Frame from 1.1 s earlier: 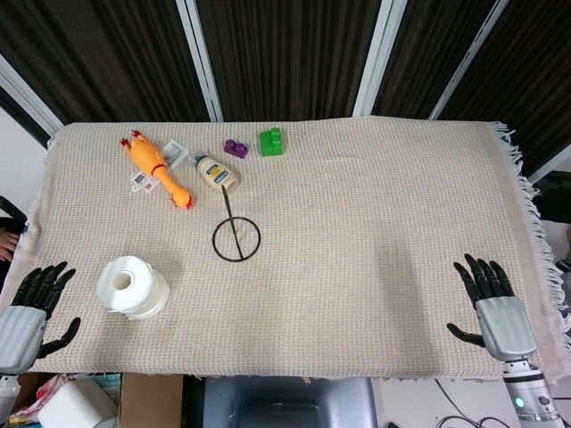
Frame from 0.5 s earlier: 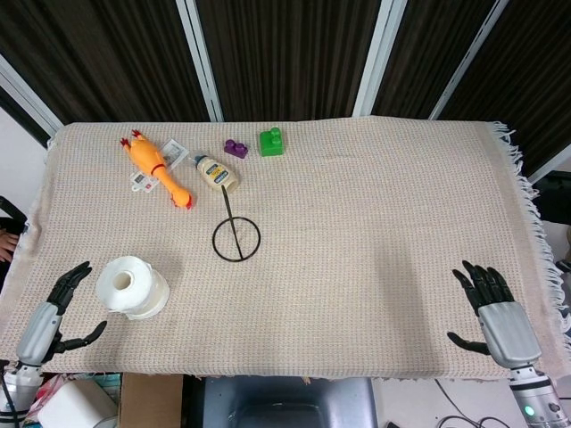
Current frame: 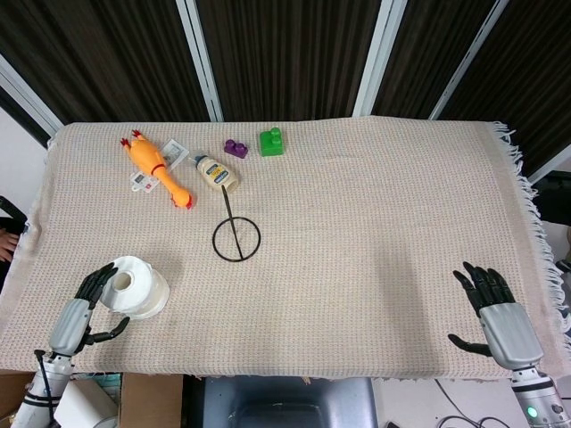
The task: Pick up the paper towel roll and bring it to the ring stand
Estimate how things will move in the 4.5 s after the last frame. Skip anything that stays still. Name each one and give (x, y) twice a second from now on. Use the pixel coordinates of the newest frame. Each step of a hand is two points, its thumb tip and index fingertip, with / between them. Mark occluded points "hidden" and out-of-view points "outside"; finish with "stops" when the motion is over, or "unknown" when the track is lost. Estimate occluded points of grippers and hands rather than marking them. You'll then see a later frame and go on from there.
white paper towel roll: (133, 288) (135, 287) (136, 280) (125, 245) (156, 190) (195, 178) (209, 179) (215, 182) (218, 186) (232, 221)
left robot hand: (128, 318)/(117, 268) (136, 309)/(121, 261) (137, 298)/(123, 256) (125, 271)/(101, 223) (154, 222)/(127, 161) (197, 204)/(178, 149) (211, 204)/(194, 150) (214, 204)/(199, 149) (213, 204)/(198, 145) (199, 226)/(189, 167)

